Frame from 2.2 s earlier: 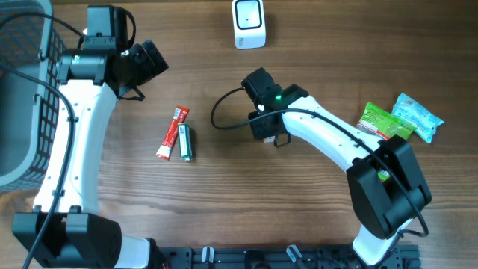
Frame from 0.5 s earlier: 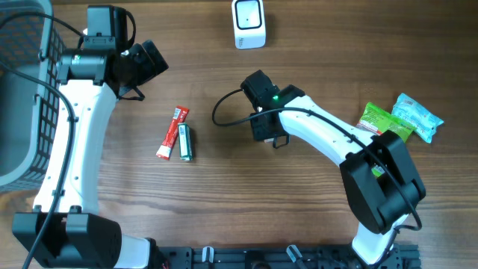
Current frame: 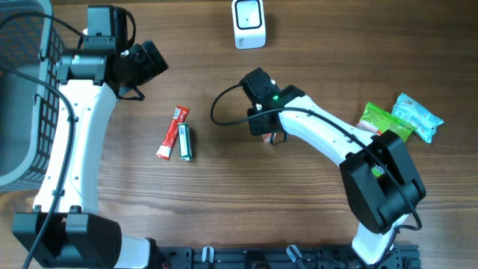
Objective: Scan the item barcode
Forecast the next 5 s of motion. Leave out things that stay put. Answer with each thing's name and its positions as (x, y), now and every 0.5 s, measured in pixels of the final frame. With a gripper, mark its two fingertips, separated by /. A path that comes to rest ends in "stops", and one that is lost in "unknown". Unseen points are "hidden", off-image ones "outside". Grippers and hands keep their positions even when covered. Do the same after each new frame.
small red packet: (267, 129) (267, 129) (267, 129) (267, 128) (275, 125) hidden hidden hidden hidden hidden (274, 120)
robot's right gripper: (258, 124)/(272, 121) (257, 119)/(271, 116) (259, 116)/(269, 114) (262, 123)/(275, 120) (273, 115)/(281, 113) (285, 105)/(293, 104) (299, 104)/(306, 103) (288, 108)/(294, 107) (282, 112)/(288, 111) (258, 118)/(270, 116) (272, 110)/(290, 108)

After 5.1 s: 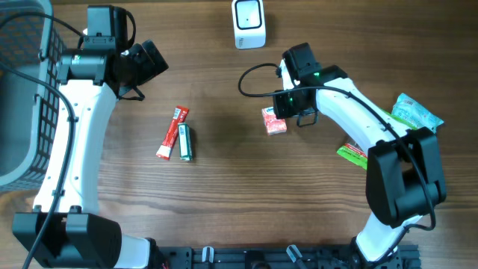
small red packet: (274, 120) (274, 120) (274, 120) (274, 120) (282, 96) hidden hidden (250, 9) (255, 8) (255, 9) hidden
robot's right gripper: (275, 110)/(289, 108) (275, 113)/(284, 112) (279, 118)/(287, 117) (276, 121)/(282, 121) (290, 97)/(291, 97) (352, 31)/(354, 31) (261, 1)/outside (248, 14)/(249, 13) (254, 12)/(255, 11) (254, 15)/(254, 14) (280, 13)/(281, 12)

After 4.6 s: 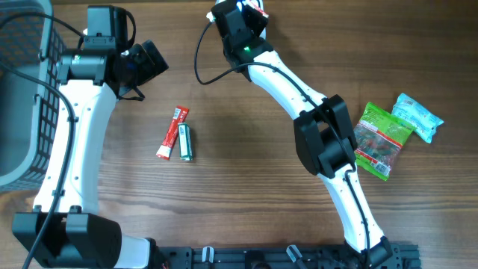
small red packet: (255, 10) hidden (344, 125) (342, 123) (344, 119) hidden (345, 118) stops
robot's right gripper: (255, 14)/(255, 13) (293, 28)/(294, 28) (334, 99)/(335, 99) (321, 104)/(329, 104) (323, 116)/(331, 117) (261, 98)/(284, 107) (198, 140)/(218, 137) (178, 148)/(198, 142) (174, 149)/(191, 143) (183, 145)/(188, 142) (251, 115)/(257, 113)

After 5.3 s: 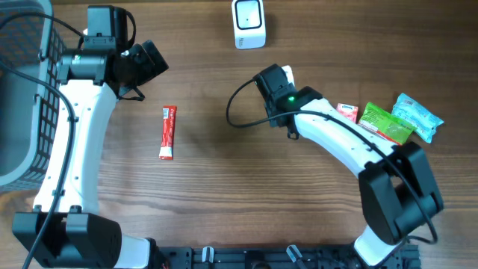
green and white gum pack: hidden hidden hidden hidden (304, 116) (294, 119) (302, 113) (301, 115) (300, 115) (299, 115) (303, 113)
robot's right gripper: (286, 107)/(292, 105) (281, 121)/(291, 117) (283, 121)/(291, 117) (304, 115)/(308, 113) (304, 123)/(309, 121) (293, 124)/(297, 123) (302, 121)/(305, 119) (289, 123)/(305, 113) (300, 114)/(323, 107) (295, 123)/(306, 119) (308, 116)/(314, 115)

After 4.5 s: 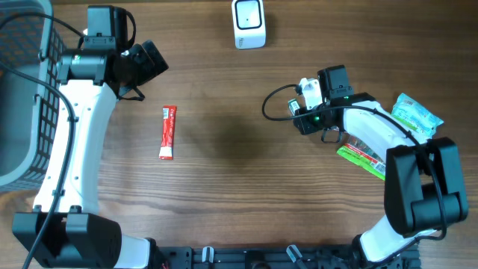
green and white gum pack: (299, 115) (303, 113) (305, 113) (301, 119) hidden (296, 116) (296, 115) (301, 106) (299, 75) (289, 10) hidden
robot's right gripper: (295, 123)/(306, 119) (308, 116)/(314, 115) (301, 121)/(306, 119) (291, 123)/(308, 113) (284, 122)/(315, 110) (287, 133)/(307, 126) (294, 132)/(304, 129) (299, 132)/(303, 131) (312, 69)/(320, 67) (291, 30)/(298, 27) (267, 11)/(272, 7)

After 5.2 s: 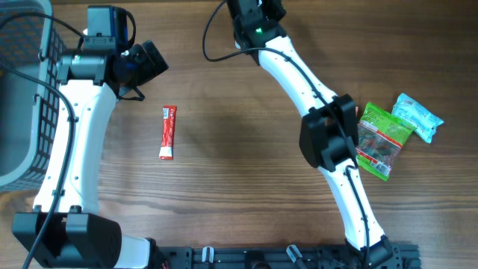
green and white gum pack: hidden (258, 10) (261, 13) (307, 47) (353, 109) hidden hidden hidden hidden (357, 121) (357, 121)
robot's right gripper: (272, 4)/(276, 0) (261, 18)/(264, 14) (263, 20)/(267, 15) (315, 58)/(322, 55) (347, 120)/(354, 120) (336, 118)/(373, 122) (266, 100)/(295, 107) (175, 124)/(200, 122) (154, 141)/(175, 131) (158, 141)/(175, 133) (176, 134)/(186, 129)

